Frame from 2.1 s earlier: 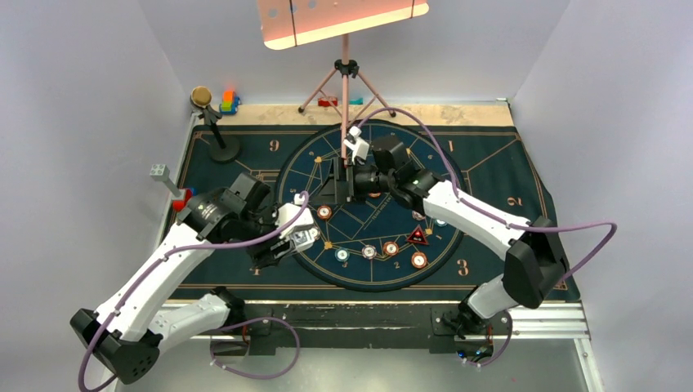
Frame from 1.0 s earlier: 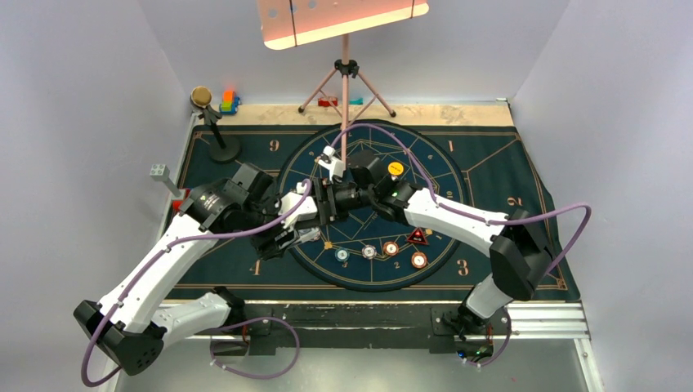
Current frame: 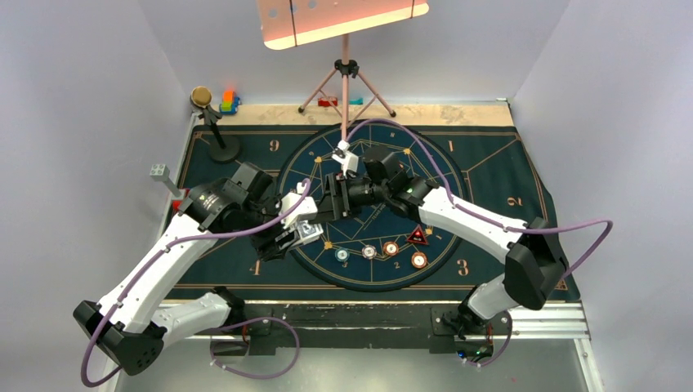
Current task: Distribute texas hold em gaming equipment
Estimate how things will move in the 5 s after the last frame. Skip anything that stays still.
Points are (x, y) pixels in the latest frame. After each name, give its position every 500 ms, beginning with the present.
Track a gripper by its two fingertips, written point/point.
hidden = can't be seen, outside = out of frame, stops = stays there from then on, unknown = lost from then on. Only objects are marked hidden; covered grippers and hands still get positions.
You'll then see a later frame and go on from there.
blue-backed playing card: (305, 230) (311, 229) (310, 228) (312, 225) (314, 217) (317, 208) (325, 201) (330, 192) (360, 168) (386, 158) (405, 162)
robot's right gripper: (310, 220)/(323, 219) (315, 216)/(330, 215) (303, 226)/(319, 223) (313, 223)/(328, 219) (319, 213)/(333, 210) (323, 207)/(334, 204) (333, 198)/(337, 197) (339, 189)/(341, 188) (370, 165)/(370, 165) (393, 154)/(393, 154) (414, 156)/(417, 158)

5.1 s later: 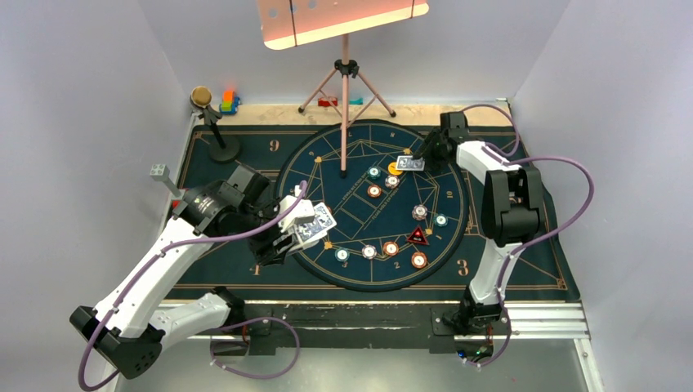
blue-backed playing card: (315, 222) (315, 222) (315, 223) (315, 224) (315, 219) (324, 209) (363, 197) (384, 234) (392, 249) stops
robot's right gripper: (413, 158)/(425, 167) (411, 154)/(434, 168) (332, 202)/(351, 203) (311, 222)/(327, 221) (317, 218)/(320, 218) (326, 208)/(326, 208) (365, 191)/(365, 191) (387, 241)/(387, 241) (394, 243)/(408, 248) (382, 210)/(405, 216) (316, 220)/(335, 218)

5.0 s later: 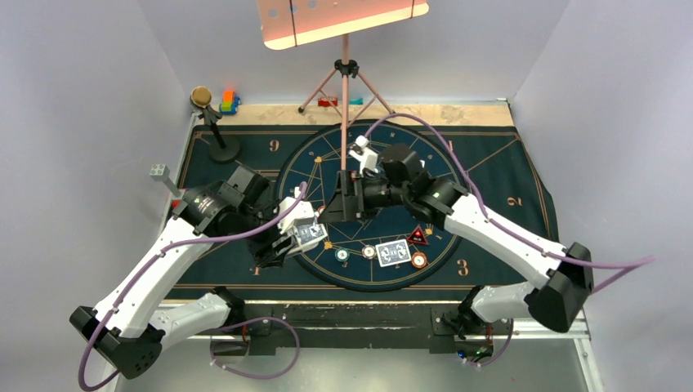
blue-backed playing card: (307, 231) (307, 231) (312, 224) (321, 215) (335, 202) (331, 195) hidden hidden hidden hidden hidden
robot's right gripper: (319, 219)/(338, 218) (301, 232)/(321, 230) (309, 227)/(319, 227) (324, 216)/(328, 216) (342, 202)/(342, 202) (321, 201)/(321, 201) (282, 212)/(283, 212) (282, 203)/(299, 205) (304, 187)/(324, 188) (307, 213)/(325, 213) (307, 228)/(321, 228)

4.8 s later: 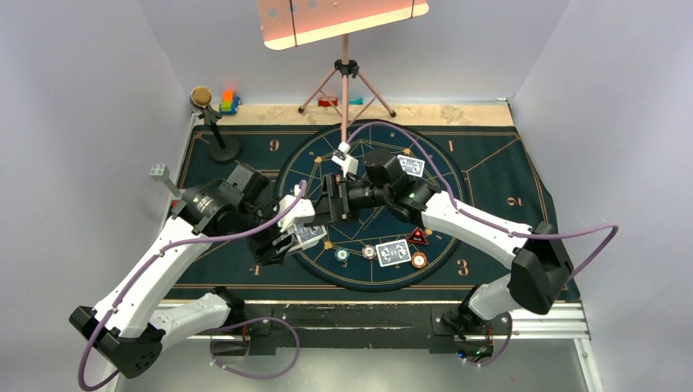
blue-backed playing card: (307, 231) (309, 230) (318, 219) (336, 201) (387, 162) (408, 157) stops
robot's right gripper: (305, 224)/(321, 223) (310, 226)/(320, 227) (321, 218)/(326, 218) (343, 196)/(344, 196) (392, 157)/(392, 157) (412, 155)/(412, 155) (418, 159)/(434, 169) (357, 168)/(380, 171) (316, 219)/(336, 216) (302, 223)/(320, 223) (308, 227)/(319, 227)

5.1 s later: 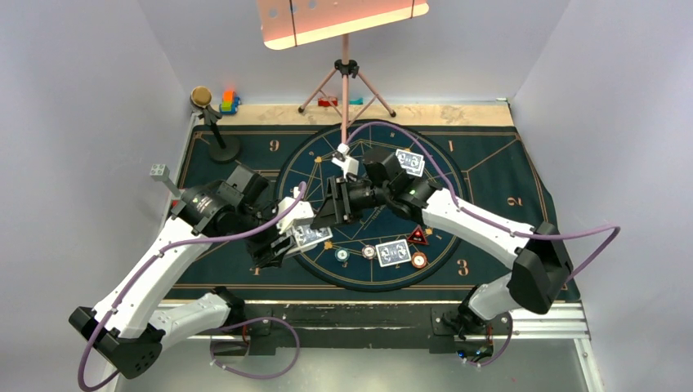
blue-backed playing card: (312, 232) (324, 221) (338, 213) (355, 210) (373, 207) (383, 241) (385, 253) stops
robot's right gripper: (312, 226)/(322, 226) (326, 217)/(329, 217) (340, 203)/(341, 203) (355, 194)/(355, 194) (377, 195)/(377, 195) (387, 243)/(387, 243) (389, 231)/(407, 235) (343, 203)/(363, 202) (309, 224)/(328, 220) (310, 225)/(324, 222) (319, 216)/(328, 215)

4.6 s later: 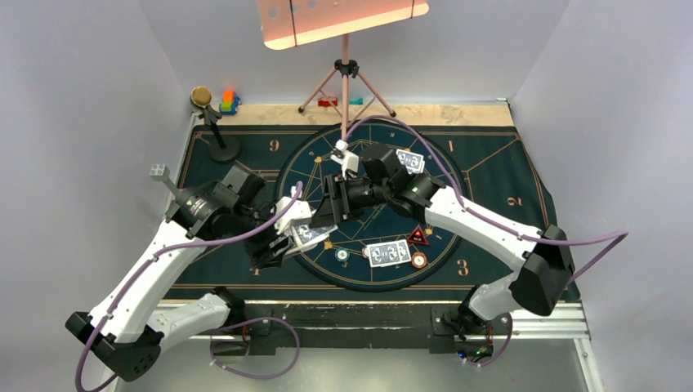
blue-backed face card: (314, 227) (323, 218) (334, 205) (344, 195) (356, 189) (381, 195) (385, 202) (376, 210) (367, 210) (360, 208) (360, 208)
robot's right gripper: (311, 224)/(324, 222) (321, 215)/(328, 213) (334, 202)/(335, 201) (339, 197)/(340, 197) (357, 179)/(357, 179) (376, 183)/(376, 183) (390, 200)/(390, 200) (374, 203)/(374, 203) (355, 208)/(363, 205) (342, 206)/(353, 202) (336, 196)/(364, 192)

